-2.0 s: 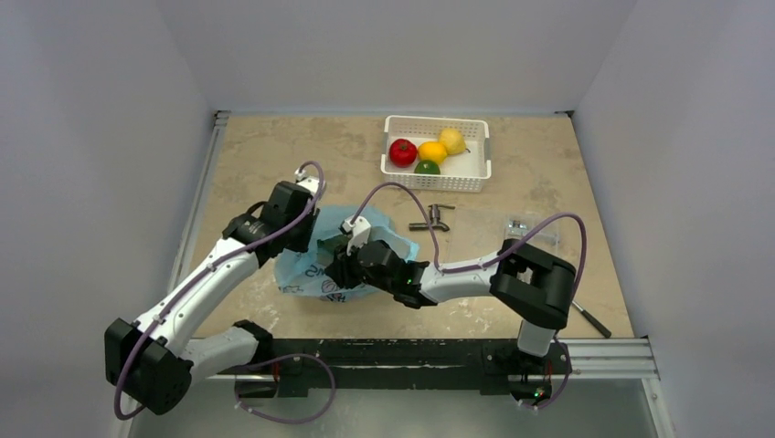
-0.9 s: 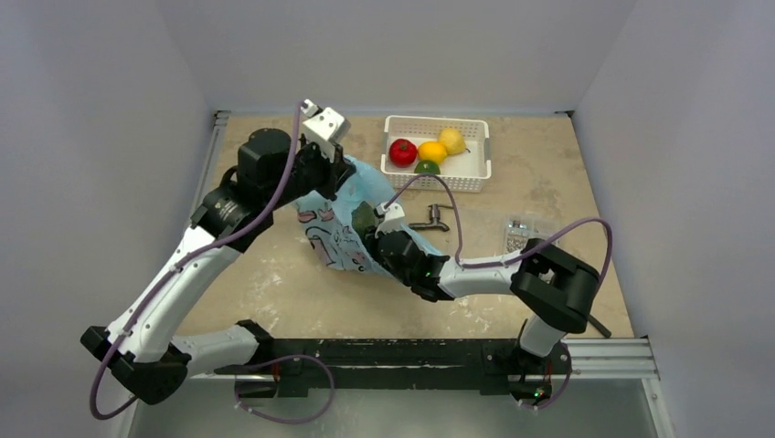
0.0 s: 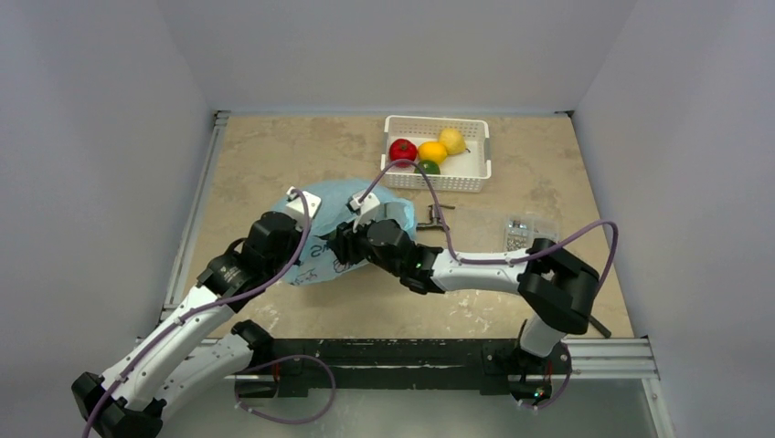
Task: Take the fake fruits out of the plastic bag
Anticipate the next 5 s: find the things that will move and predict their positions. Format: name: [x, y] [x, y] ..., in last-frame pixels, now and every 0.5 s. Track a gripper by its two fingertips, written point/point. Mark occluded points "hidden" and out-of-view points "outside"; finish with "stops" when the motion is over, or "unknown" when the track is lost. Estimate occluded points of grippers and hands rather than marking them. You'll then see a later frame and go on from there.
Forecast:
light blue plastic bag: [341, 231] [339, 228] [335, 222] [332, 218] [335, 213] [338, 211] [339, 211] [336, 212] [338, 212] stops
green netted melon: hidden [367, 215] [352, 209] [349, 200] [347, 194] [352, 191] [360, 188] stops
robot's right gripper: [327, 242]/[338, 235] [302, 230]/[312, 223] [310, 226]/[327, 210] [307, 218]/[331, 198] [294, 202]/[322, 190] [309, 204]/[329, 196] [319, 224]/[340, 215] [320, 220]/[340, 208] [353, 149]/[377, 143] [427, 136]/[452, 140] [445, 154]/[468, 158]

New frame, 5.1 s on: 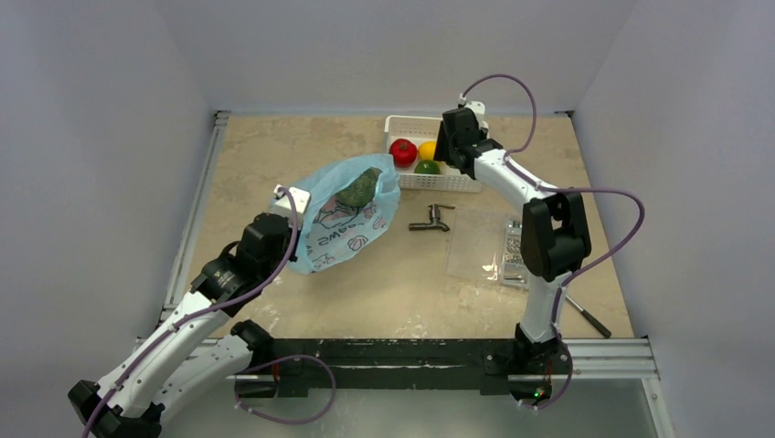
light blue plastic bag: [343, 212] [344, 212] [347, 213] [352, 212] [353, 212] [351, 208] [350, 197] [343, 207] [349, 237] stops
green netted melon: [358, 190] [360, 190] [360, 190] [360, 192] [352, 201] [353, 198] [352, 197] [347, 209] [352, 242] stops
robot's left gripper: [291, 230]/[292, 230] [294, 230]/[295, 230] [303, 231]/[304, 232] [310, 232]/[311, 233] [301, 227]/[302, 227] [310, 230]/[311, 231] [319, 231]/[320, 231] [296, 250]/[298, 250] [279, 250]/[307, 249] [304, 236]/[334, 244] [309, 244]/[335, 255]
robot's right gripper: [445, 154]/[468, 157] [443, 160]/[474, 163] [414, 156]/[448, 153] [357, 187]/[380, 175] [343, 204]/[353, 201] [359, 172]/[373, 174] [341, 159]/[364, 161] [330, 200]/[353, 189] [348, 242]/[370, 230] [350, 226]/[371, 220] [358, 233]/[359, 232]

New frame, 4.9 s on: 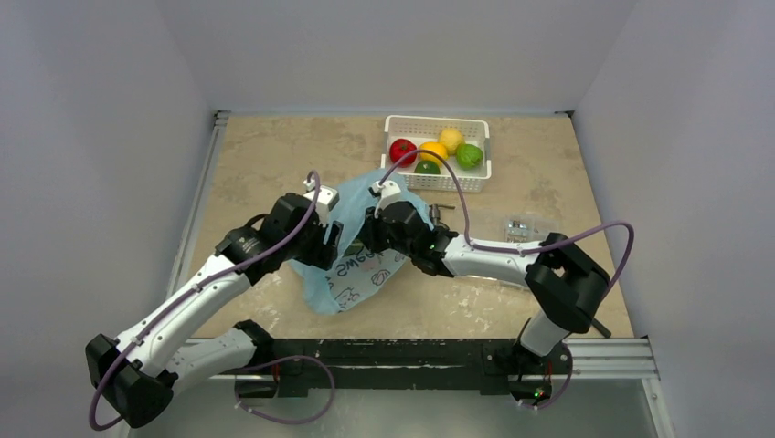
light blue plastic bag: [355, 241] [348, 244] [348, 241] [333, 231] [314, 217] [299, 201] [291, 194] [294, 202] [298, 211] stops
green netted melon: [357, 242] [346, 249] [333, 249] [345, 189] [359, 111] [401, 123] [419, 142] [438, 151] [452, 152] stops
bright green round fruit: [469, 156] [469, 156] [469, 156] [469, 156] [469, 156] [469, 156] [469, 156] [469, 156] hidden hidden [475, 140]
orange-yellow lemon: [432, 152] [432, 152] [432, 152] [432, 152] [432, 152] [432, 152] [432, 152] hidden [428, 141] stops
robot's left gripper: [311, 244]/[336, 255] [313, 251]/[315, 251] [303, 240]/[304, 240] [285, 234]/[286, 234] [261, 197]/[262, 197] [245, 181]/[248, 181] [217, 172]/[259, 169] [245, 172]/[285, 174] [259, 170]/[300, 179] [266, 170]/[306, 181] [263, 177]/[304, 188]
robot's right gripper: [358, 233]/[360, 232] [348, 230]/[350, 229] [338, 229]/[339, 228] [312, 206]/[313, 205] [377, 88]/[379, 88] [424, 95]/[426, 95] [425, 121]/[427, 122] [451, 127]/[453, 127] [449, 155]/[451, 155] [439, 149]/[472, 148] [484, 142]/[528, 147]

